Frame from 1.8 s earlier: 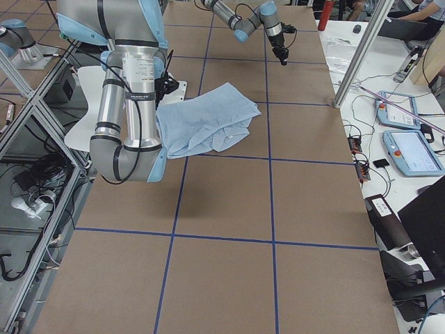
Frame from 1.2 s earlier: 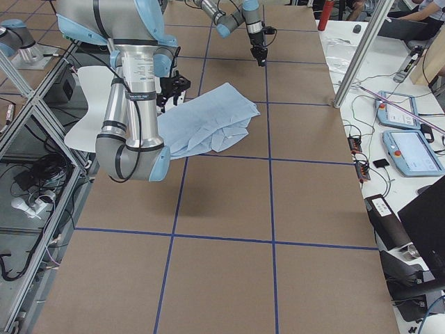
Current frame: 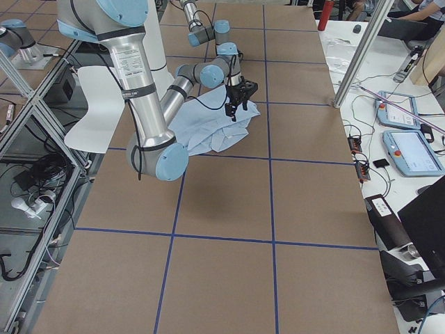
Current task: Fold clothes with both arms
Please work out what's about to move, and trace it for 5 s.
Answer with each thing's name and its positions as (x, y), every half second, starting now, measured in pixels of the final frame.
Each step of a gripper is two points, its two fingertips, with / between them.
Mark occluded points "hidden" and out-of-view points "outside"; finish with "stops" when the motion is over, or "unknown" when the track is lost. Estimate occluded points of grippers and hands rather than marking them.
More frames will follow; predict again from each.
light blue shirt: (204, 122) (210, 119) (216, 116) (222, 112) (234, 108) (246, 103) stops
robot's left gripper: (223, 83)/(228, 85) (221, 85)/(225, 87) (228, 83)/(228, 83) (251, 74)/(251, 74) (280, 77)/(280, 77) (292, 75)/(293, 76) (287, 59)/(289, 59) (283, 52)/(285, 53) stops
robot's right gripper: (245, 111)/(235, 121) (246, 113)/(235, 123) (246, 114)/(235, 124) (246, 115)/(235, 125) (246, 113)/(236, 123) (246, 104)/(237, 115) (240, 97)/(233, 108) (228, 93)/(226, 103) (219, 94)/(222, 103) (212, 97)/(217, 104) (209, 103)/(214, 109)

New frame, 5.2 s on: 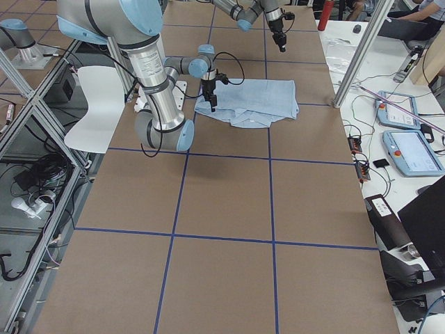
robot's left gripper: (282, 52)/(284, 52) (282, 52)/(284, 52) (282, 51)/(284, 51) (281, 50)/(283, 50) (280, 48)/(281, 48) (279, 47)/(281, 48) (279, 47)/(281, 47) (279, 46)/(281, 46) (278, 45)/(280, 45) stops
robot's right gripper: (207, 105)/(213, 112) (207, 114)/(213, 121) (208, 118)/(214, 125) (221, 105)/(227, 112) (229, 101)/(234, 109) (229, 110)/(234, 118) (227, 123)/(234, 131) (226, 119)/(231, 128) (220, 105)/(214, 115) (212, 100)/(200, 107) (214, 100)/(201, 106)

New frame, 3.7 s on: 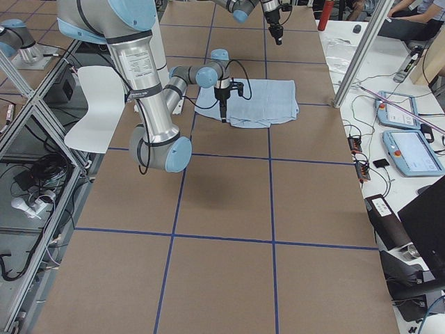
robot's right gripper: (224, 113)/(224, 123) (216, 101)/(206, 110) (212, 100)/(199, 106) (214, 101)/(201, 107) (210, 102)/(197, 108) (209, 104)/(196, 109) (208, 105)/(195, 110) (206, 107)/(195, 111) (204, 108)/(196, 110) (201, 108)/(200, 108) (202, 107)/(202, 107)

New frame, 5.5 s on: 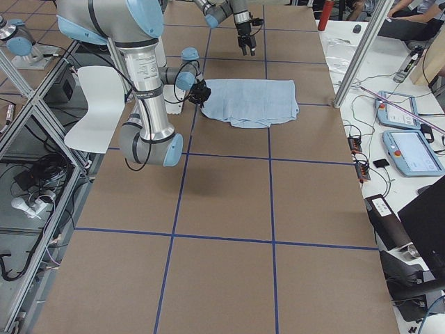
light blue shirt: (250, 102) (250, 102) (250, 102) (250, 102) (250, 102) (250, 102) (251, 102) (253, 101) (260, 101) (265, 101) (268, 102)
robot's left gripper: (247, 55)/(254, 56) (216, 69)/(223, 70) (202, 77)/(208, 79) (200, 79)/(206, 81) (201, 81)/(206, 83) (203, 83)/(205, 83) (204, 76)/(204, 76) (223, 62)/(223, 62) (248, 58)/(248, 58) (265, 61)/(265, 61) (279, 69)/(279, 69)
robot's right gripper: (203, 108)/(202, 108) (202, 108)/(202, 109) (202, 108)/(202, 108) (202, 108)/(201, 108) (202, 108)/(201, 108) (202, 108)/(201, 108) (201, 104)/(201, 104) (214, 95)/(214, 95) (242, 89)/(242, 89) (268, 91)/(268, 91) (281, 99)/(281, 99)

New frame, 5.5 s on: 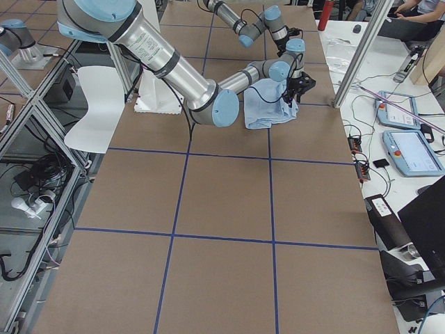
robot's left gripper: (289, 69)/(293, 69) (293, 62)/(301, 62) (287, 49)/(292, 51) (280, 29)/(279, 32) (276, 4)/(272, 9) outside outside stops
robot's right gripper: (295, 103)/(289, 107) (310, 99)/(297, 108) (315, 111)/(305, 122) (308, 143)/(303, 158) (298, 175)/(298, 195) (281, 194)/(284, 217) (259, 202)/(261, 226) (259, 200)/(261, 224) (261, 193)/(265, 216) (259, 188)/(263, 211) (255, 191)/(259, 213)

